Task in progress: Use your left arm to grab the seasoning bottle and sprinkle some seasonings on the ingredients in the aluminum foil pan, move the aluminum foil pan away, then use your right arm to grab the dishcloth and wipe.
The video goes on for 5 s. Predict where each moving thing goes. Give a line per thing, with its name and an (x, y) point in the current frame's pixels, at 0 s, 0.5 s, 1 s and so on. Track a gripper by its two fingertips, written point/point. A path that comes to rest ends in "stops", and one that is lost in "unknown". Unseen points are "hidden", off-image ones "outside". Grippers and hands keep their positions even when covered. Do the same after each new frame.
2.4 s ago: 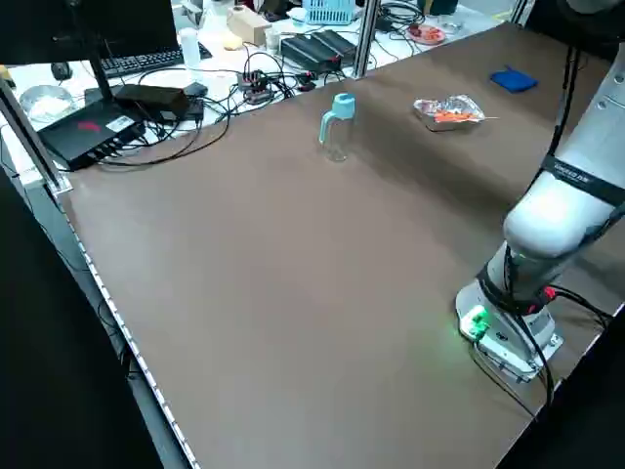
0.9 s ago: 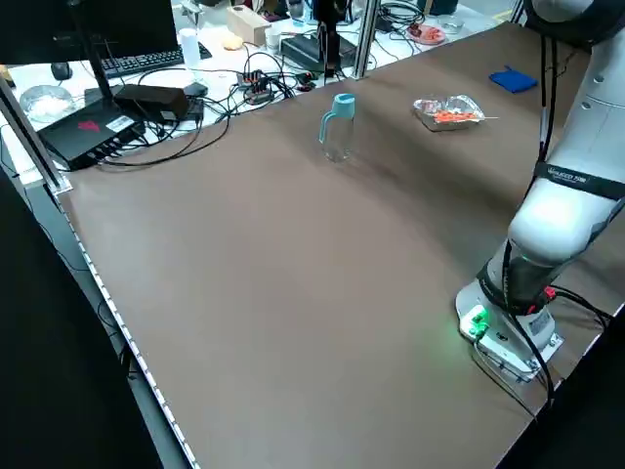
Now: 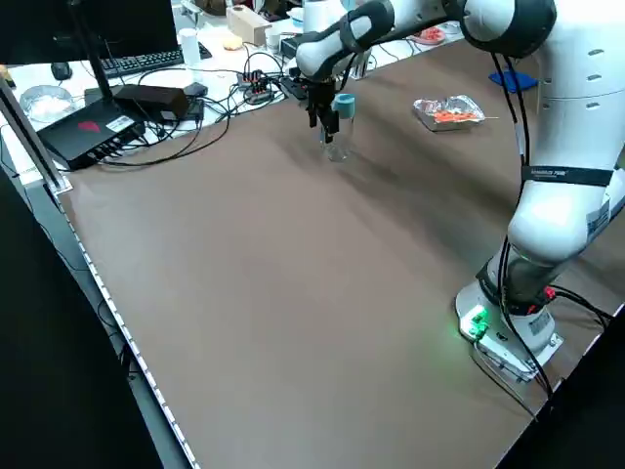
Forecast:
clear seasoning bottle with blue lid and handle: (338, 127) (338, 127) (338, 127) (338, 127) (338, 127) (338, 127) (338, 127) (338, 127) (339, 127) (345, 121) (360, 101)
left gripper: (312, 127)/(329, 143) (315, 126)/(332, 141) (317, 125)/(335, 140) (317, 126)/(334, 140) (317, 127)/(334, 140) (318, 129)/(333, 140) (318, 131)/(331, 141) (321, 134)/(329, 140) (323, 135)/(327, 139) (328, 127)/(332, 129) (344, 105)/(348, 107)

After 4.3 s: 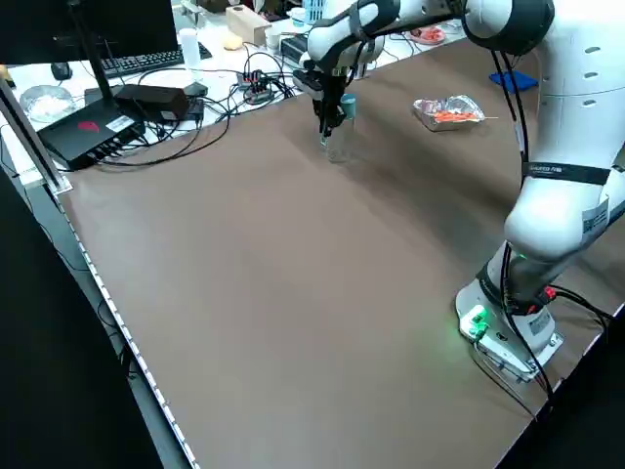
clear seasoning bottle with blue lid and handle: (340, 127) (355, 108) (370, 89) (388, 86) (406, 86) (419, 86) (413, 87) (413, 85) (416, 81) (418, 76) (420, 70)
left gripper: (323, 134)/(327, 137) (339, 112)/(343, 115) (354, 90)/(358, 93) (373, 84)/(377, 88) (392, 82)/(396, 85) (406, 79)/(410, 83) (401, 78)/(405, 82) (403, 73)/(407, 78) (409, 67)/(412, 72) (410, 62)/(414, 67) (411, 57)/(415, 61)

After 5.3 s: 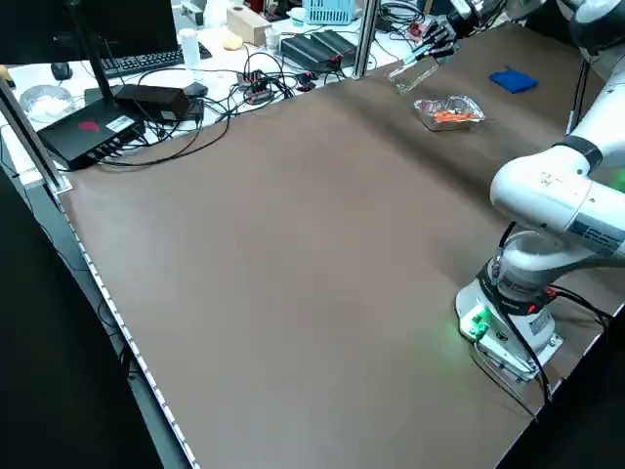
clear seasoning bottle with blue lid and handle: (421, 66) (398, 61) (375, 55) (355, 59) (343, 82) (331, 106) (332, 117) (333, 126) stops
left gripper: (412, 54)/(416, 59) (384, 53)/(387, 58) (356, 52)/(359, 56) (333, 61)/(336, 64) (322, 87)/(325, 90) (311, 114)/(314, 117) (312, 124)/(316, 127) (314, 132)/(318, 136) (309, 127)/(319, 138) (309, 92)/(321, 104) (343, 97)/(358, 101)

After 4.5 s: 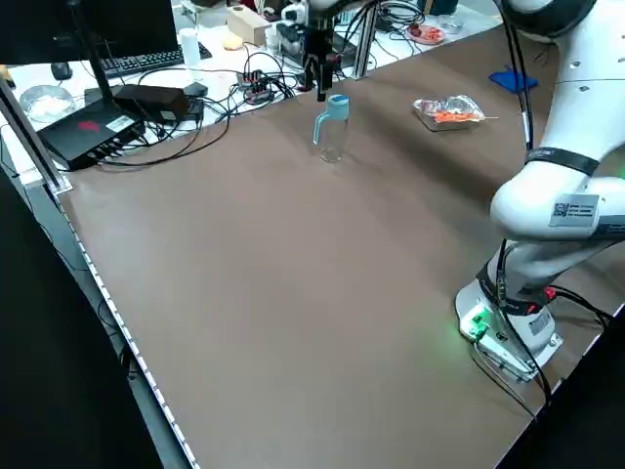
aluminum foil pan with food: (449, 112) (449, 112) (449, 112) (449, 112) (449, 112) (449, 112) (448, 112) (450, 111) (454, 110) (465, 113) (481, 120)
blue dishcloth: (513, 80) (513, 80) (513, 80) (513, 80) (513, 80) (513, 80) (513, 80) (512, 80) (511, 79) (504, 83) (493, 90)
left gripper: (309, 90)/(321, 102) (346, 97)/(360, 101) (383, 105)/(400, 101) (410, 109)/(430, 101) (417, 111)/(439, 103) (415, 123)/(434, 116) (421, 123)/(429, 119) (428, 121)/(432, 119) (435, 118)/(439, 116) (447, 121)/(451, 119) (464, 127)/(468, 125)
right gripper: outside outside outside outside outside (506, 68)/(519, 60) (506, 77)/(517, 68) (506, 81)/(515, 73) (507, 81)/(511, 77) (499, 84)/(502, 81) (486, 88)/(490, 85)

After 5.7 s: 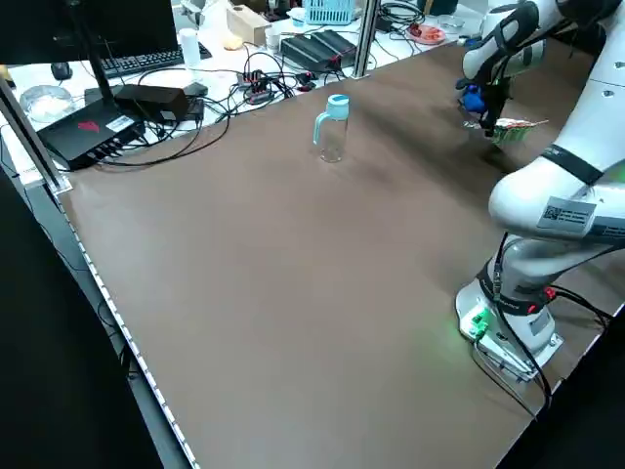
aluminum foil pan with food: (502, 129) (502, 139) (502, 145) stops
blue dishcloth: (478, 100) (468, 111) (457, 117) (446, 117) (439, 116) (441, 117) (442, 117) (442, 119) (450, 100) (466, 79) (496, 56)
left gripper: (486, 136)/(490, 134) (487, 143)/(491, 141) (471, 137)/(479, 133) (430, 109)/(446, 100) (405, 93)/(426, 81) outside outside outside outside (375, 13)/(398, 0) (374, 14)/(398, 1)
right gripper: (469, 94)/(473, 91) (458, 101)/(462, 101) (448, 105)/(452, 108) (440, 105)/(443, 109) (435, 106)/(439, 110) (436, 107)/(440, 111) (436, 107)/(440, 111) (435, 111)/(439, 115) (445, 91)/(449, 94) (462, 68)/(466, 72) (490, 45)/(494, 49)

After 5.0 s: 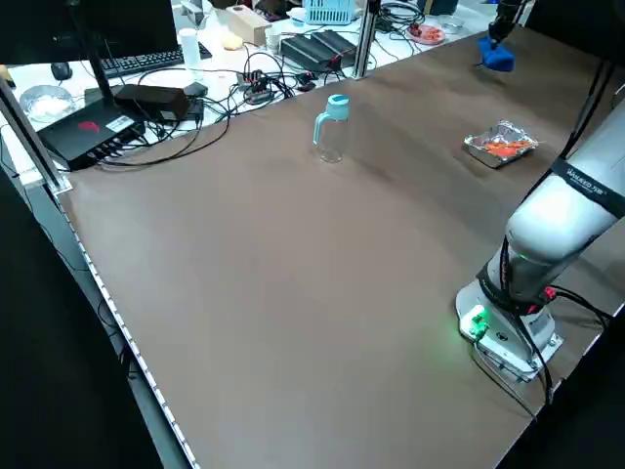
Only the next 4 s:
blue dishcloth: (496, 56) (511, 58) (524, 62) (518, 68) (513, 75) stops
left gripper: (374, 14)/(398, 1) (372, 16)/(398, 4) (371, 18)/(397, 6) (370, 19)/(397, 7) (369, 20)/(397, 8) (368, 20)/(397, 8) (367, 20)/(395, 10) (365, 20)/(393, 12) (362, 20)/(391, 15)
right gripper: (490, 45)/(494, 49) (508, 49)/(511, 52) (522, 53)/(525, 55) (516, 59)/(521, 58) (510, 64)/(518, 62) (512, 33)/(522, 28) outside outside outside

